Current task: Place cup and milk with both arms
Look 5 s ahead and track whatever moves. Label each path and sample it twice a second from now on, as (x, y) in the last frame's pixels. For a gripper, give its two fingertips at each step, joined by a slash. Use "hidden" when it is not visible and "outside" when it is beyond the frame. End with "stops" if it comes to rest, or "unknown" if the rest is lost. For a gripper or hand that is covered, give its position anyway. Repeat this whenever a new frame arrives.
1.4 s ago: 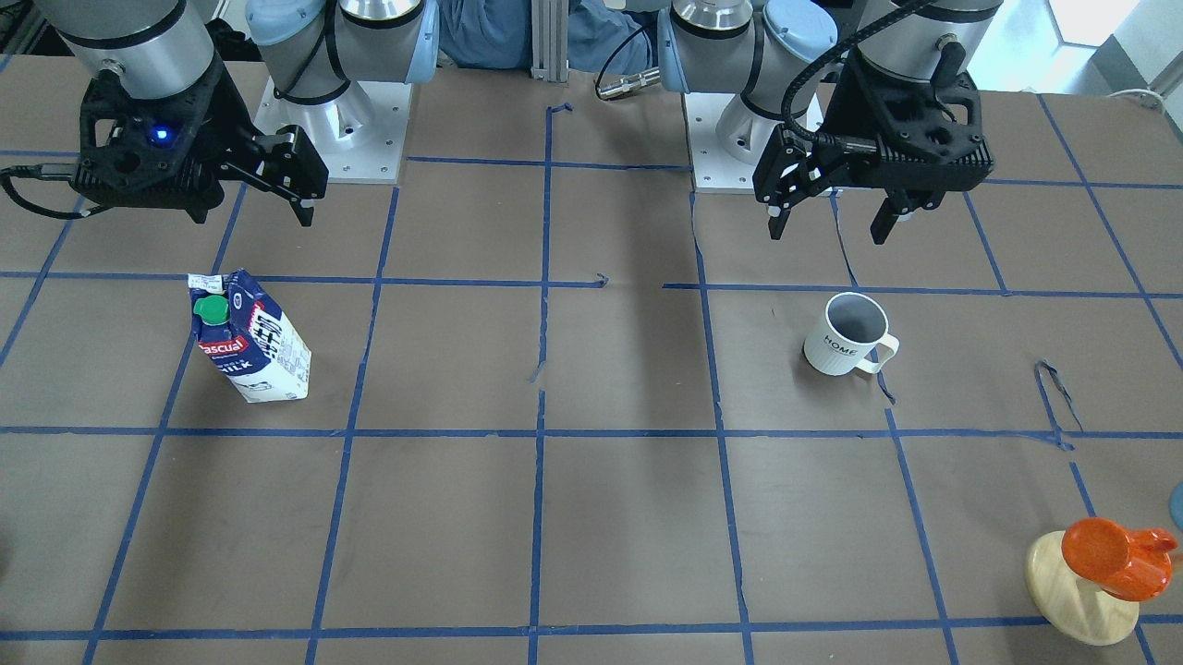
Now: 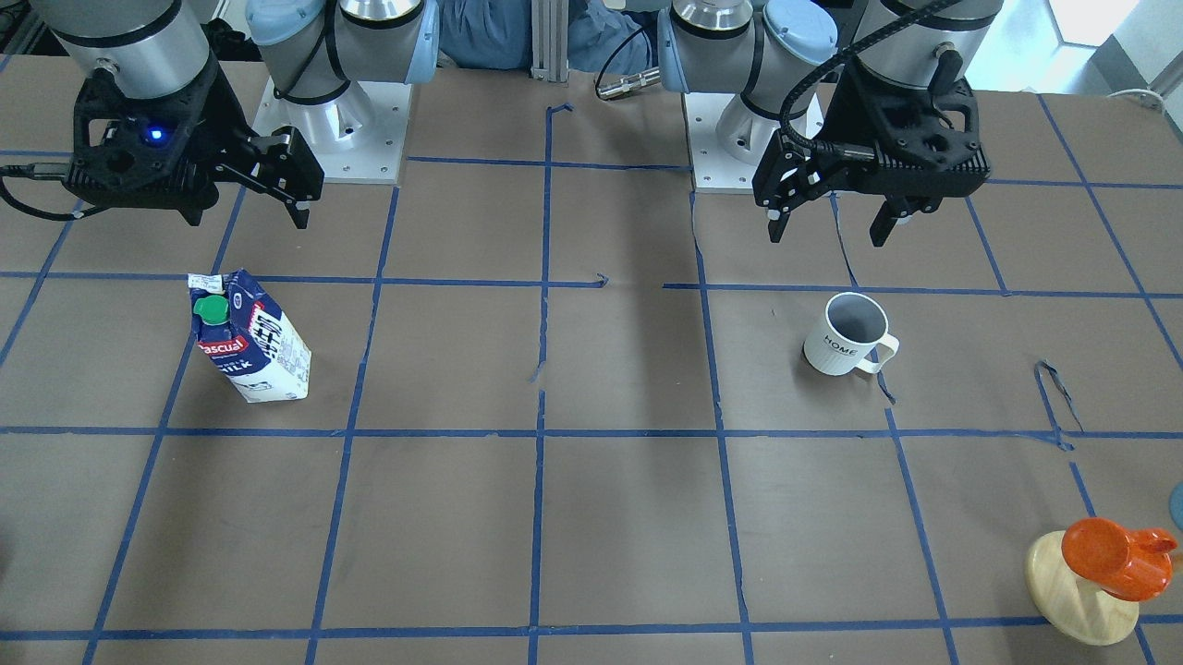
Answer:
robot's left gripper: (869, 240)/(776, 238) (868, 240)/(776, 238) (868, 239)/(776, 237) (868, 238)/(776, 236) (868, 238)/(776, 236) (868, 238)/(776, 236) (867, 238)/(775, 236) (882, 249)/(795, 252) (890, 279)/(817, 283) (866, 308)/(801, 305) (853, 325)/(796, 321)
robot's right gripper: (302, 225)/(204, 222) (300, 226)/(203, 222) (300, 226)/(203, 222) (300, 226)/(203, 222) (300, 226)/(202, 223) (300, 227)/(202, 223) (282, 230)/(184, 226) (218, 241)/(121, 237) (229, 283)/(137, 282) (245, 293)/(157, 293) (263, 303)/(180, 302)

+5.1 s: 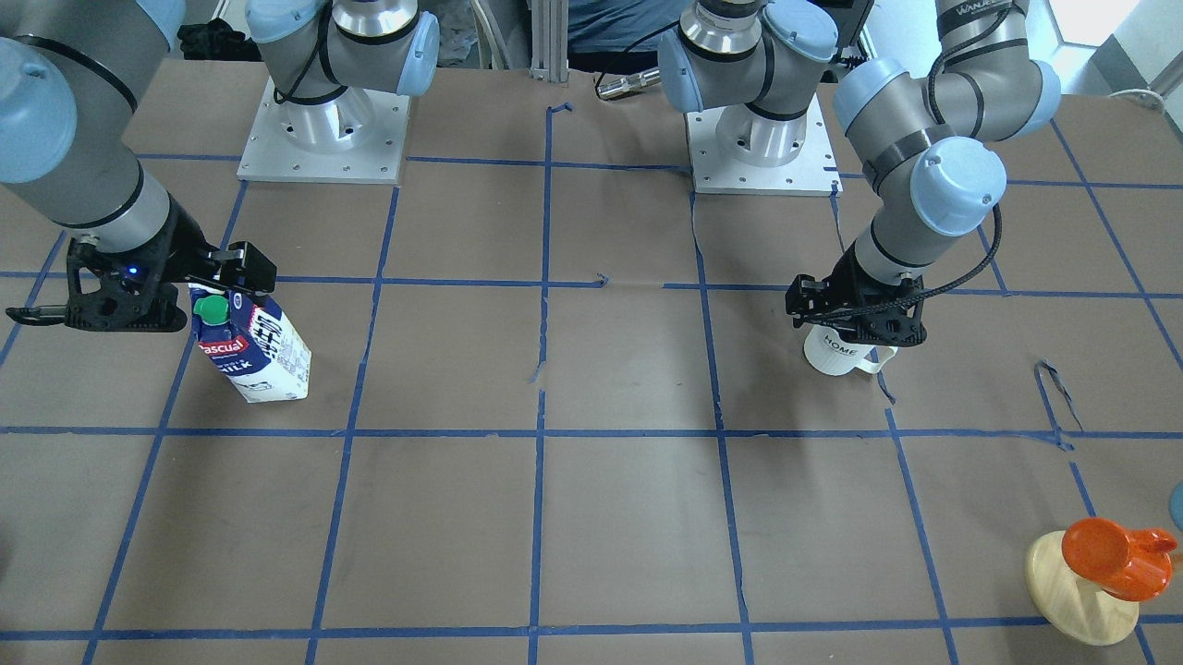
blue and white milk carton: (251, 338) (251, 338) (251, 338) (251, 340) (250, 341) (249, 344) (246, 348) (268, 368) (299, 395) (330, 421) (382, 458)
white mug: (850, 334) (856, 352) (835, 375) (750, 415) (664, 455) (597, 485) (554, 500) (542, 504) stops
robot's left gripper: (852, 326)/(804, 324) (839, 336)/(836, 336) (825, 364)/(822, 365) (735, 409)/(732, 410) (620, 467)/(617, 469) (530, 508)/(527, 509) (519, 505)/(505, 513) (563, 496)/(505, 530) (686, 468)/(604, 493) (748, 348)/(662, 359) (787, 295)/(704, 298)
robot's right gripper: (263, 306)/(182, 305) (266, 308)/(189, 306) (264, 309)/(195, 308) (262, 311)/(201, 310) (251, 313)/(212, 313) (239, 315)/(206, 315) (242, 314)/(209, 313) (258, 313)/(225, 314) (273, 339)/(238, 340) (356, 395)/(320, 396) (412, 438)/(377, 438)

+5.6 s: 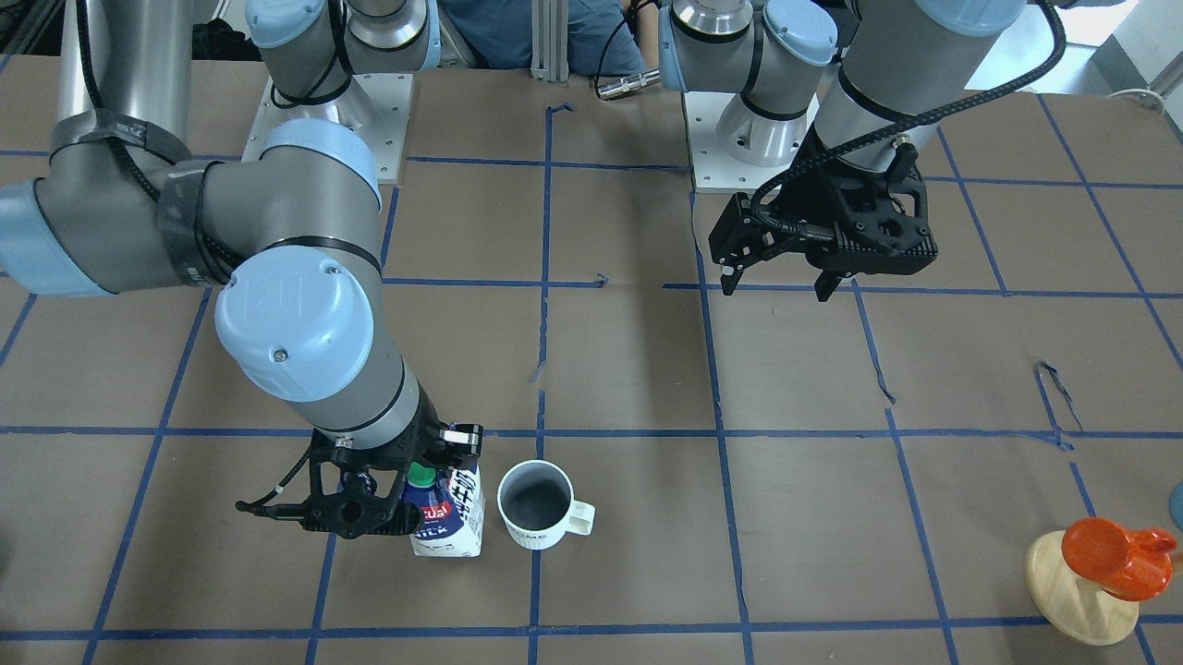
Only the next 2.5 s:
robot's left gripper: (815, 294)/(729, 290) (847, 294)/(757, 292) stops
robot's right gripper: (446, 466)/(412, 465) (464, 469)/(430, 468) (471, 470)/(428, 470) (471, 443)/(382, 442) (360, 342)/(261, 336) (311, 284)/(213, 274)

